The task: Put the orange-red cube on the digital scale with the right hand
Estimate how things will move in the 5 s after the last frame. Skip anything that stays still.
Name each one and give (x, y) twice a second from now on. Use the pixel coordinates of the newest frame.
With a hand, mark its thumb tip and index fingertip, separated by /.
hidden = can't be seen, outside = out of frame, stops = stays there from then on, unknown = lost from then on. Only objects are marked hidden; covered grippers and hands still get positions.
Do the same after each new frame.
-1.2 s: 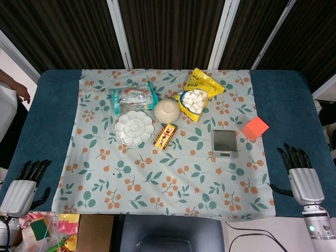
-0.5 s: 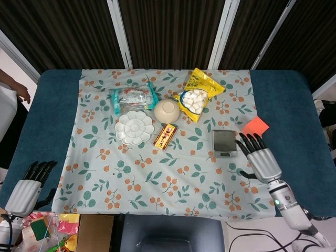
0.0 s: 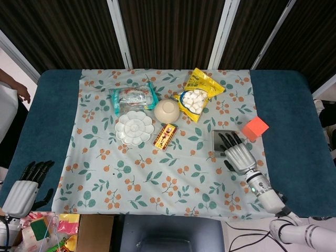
orange-red cube: (255, 129) (255, 129) (255, 129) (255, 129) (255, 129) (255, 129) (255, 129) (255, 129) (248, 129) (238, 130) (229, 135)
right robot hand: (225, 161)/(220, 146) (222, 162)/(217, 150) (221, 163)/(215, 151) (219, 163)/(214, 152) (222, 160)/(217, 145) (236, 151)/(230, 125) (251, 145)/(246, 114) (255, 142)/(250, 116) (248, 142)/(244, 118) (238, 142)/(235, 118) (230, 146)/(223, 118)

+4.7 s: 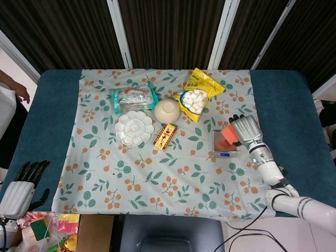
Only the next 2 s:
orange-red cube: (233, 132) (226, 137) stops
left robot hand: (48, 189)/(50, 162) (47, 189)/(48, 162) (46, 188)/(48, 161) (45, 189)/(46, 161) (41, 186)/(41, 159)
right robot hand: (234, 143)/(230, 119) (228, 149)/(218, 117) (229, 150)/(222, 118) (259, 172)/(265, 136) (277, 186)/(290, 149)

